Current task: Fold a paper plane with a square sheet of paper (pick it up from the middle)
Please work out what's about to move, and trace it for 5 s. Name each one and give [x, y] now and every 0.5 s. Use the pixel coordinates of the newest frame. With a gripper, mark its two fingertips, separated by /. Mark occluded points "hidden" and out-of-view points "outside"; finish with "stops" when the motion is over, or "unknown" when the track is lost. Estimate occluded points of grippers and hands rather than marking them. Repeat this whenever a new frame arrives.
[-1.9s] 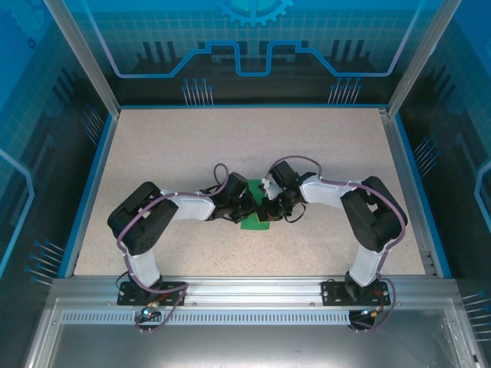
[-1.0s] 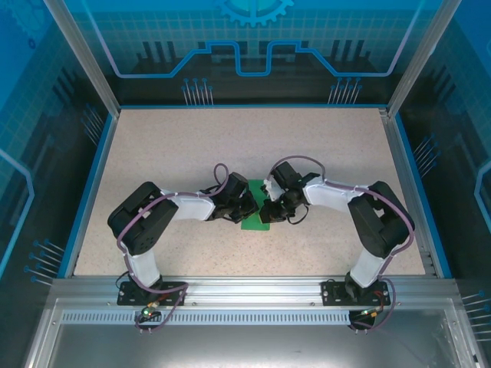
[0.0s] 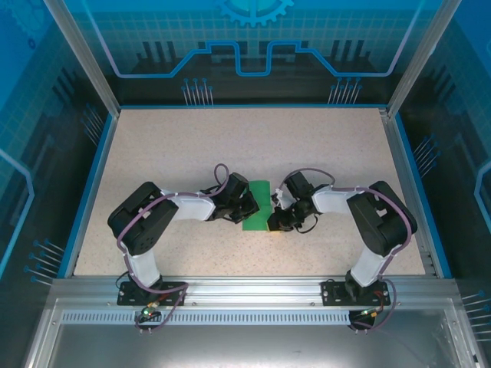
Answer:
robot's left gripper: [256, 211]/[256, 211] [256, 211]/[256, 211] [256, 211]/[256, 211] [256, 211]/[256, 211] [256, 211]/[256, 211] [256, 211]/[256, 211] [261, 212]/[261, 211] [261, 217]/[262, 216] [256, 213]/[256, 213] [250, 208]/[250, 208] [243, 204]/[243, 204]

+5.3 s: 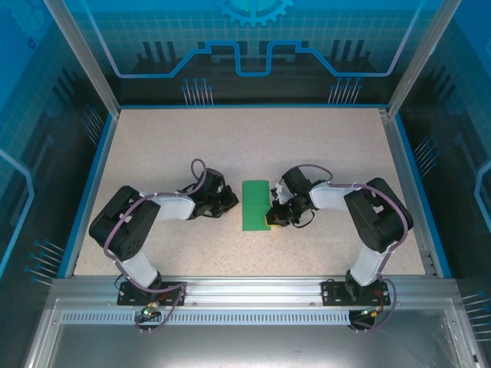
robot's left gripper: [236, 202]/[236, 202] [253, 198]/[253, 198] [251, 207]/[251, 207] stops
robot's right gripper: [268, 224]/[268, 224] [268, 224]/[268, 224] [265, 222]/[265, 222] [256, 218]/[256, 218] [261, 222]/[261, 222] [270, 230]/[271, 230] [270, 212]/[275, 214] [267, 213]/[272, 215] stops

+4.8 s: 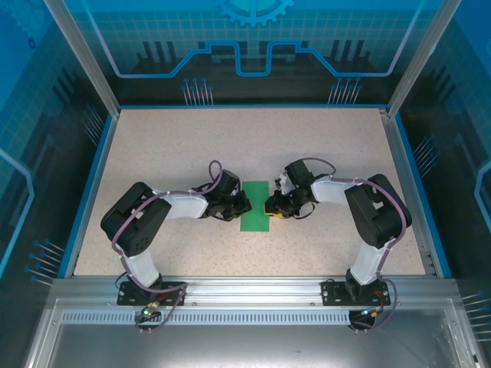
green folded paper: [255, 206] [255, 205] [254, 204] [261, 198] [278, 189] [278, 203] [269, 207] stops
robot's left gripper: [248, 209]/[249, 209] [248, 209]/[249, 209] [247, 208]/[248, 207] [239, 198]/[242, 195] [216, 200]/[222, 197] [191, 207]/[199, 202] [193, 213]/[203, 206] [213, 210]/[223, 203] [221, 208]/[230, 202] [221, 207]/[230, 201] [222, 203]/[232, 197]
robot's right gripper: [265, 213]/[270, 215] [263, 213]/[268, 214] [263, 212]/[265, 213] [267, 206]/[267, 206] [296, 192]/[296, 192] [266, 213]/[270, 211] [259, 205]/[263, 205] [258, 216]/[260, 216] [255, 214]/[257, 216] [249, 188]/[256, 191] [255, 189]/[263, 192]

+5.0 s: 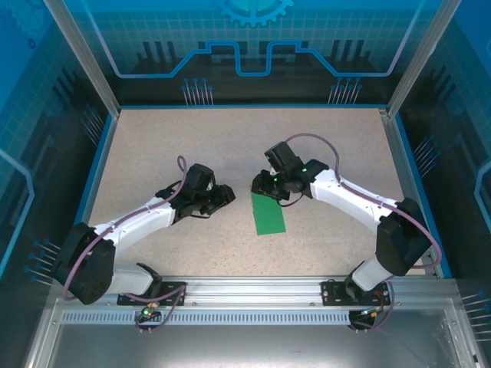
robot's left gripper: [222, 203]/[232, 197] [243, 191]/[252, 187] [257, 191]/[263, 188] [253, 192]/[258, 189] stops
robot's right gripper: [255, 190]/[263, 192] [287, 203]/[295, 207] [283, 217]/[291, 221] [280, 221]/[289, 224] [281, 222]/[288, 225] [281, 221]/[288, 224] [278, 220]/[284, 223] [278, 221]/[284, 223] [276, 217]/[282, 219] [278, 219]/[284, 221] [271, 219]/[277, 221]

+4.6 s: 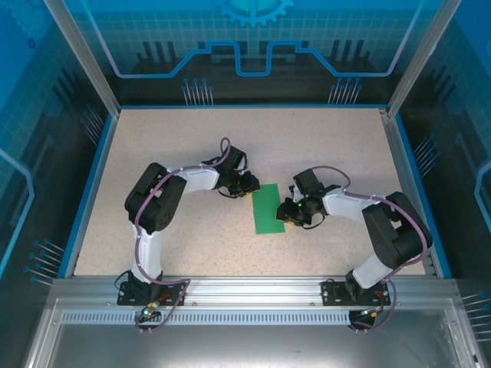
robot's left gripper: [254, 192]/[258, 190] [254, 192]/[258, 190] [252, 193]/[258, 190] [260, 195]/[266, 193] [259, 201]/[263, 199] [259, 201]/[263, 199] [259, 201]/[263, 199] [259, 201]/[263, 199] [259, 201]/[263, 200] [256, 202]/[262, 199] [247, 199]/[258, 197]
robot's right gripper: [278, 219]/[284, 221] [271, 218]/[278, 220] [276, 219]/[284, 220] [279, 220]/[287, 222] [278, 224]/[286, 226] [280, 225]/[287, 226] [276, 225]/[283, 226] [267, 214]/[277, 217] [267, 206]/[278, 210] [273, 210]/[278, 212] [271, 213]/[273, 214]

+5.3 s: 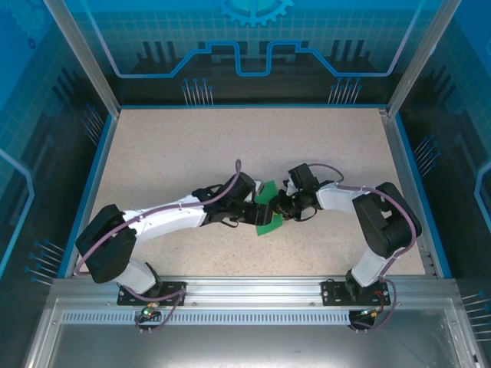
robot's left gripper: [255, 214]/[270, 217] [252, 214]/[268, 218] [258, 220]/[276, 230] [267, 222]/[285, 235] [267, 219]/[280, 228] [272, 222]/[274, 224] [268, 218]/[268, 218] [264, 213]/[264, 214] [259, 212]/[260, 212] stops
robot's right gripper: [268, 211]/[272, 214] [268, 208]/[269, 208] [266, 207]/[271, 211] [269, 201]/[273, 204] [270, 202]/[273, 204] [272, 202]/[275, 205] [279, 201]/[284, 204] [284, 209]/[288, 211] [276, 215]/[279, 216] stops

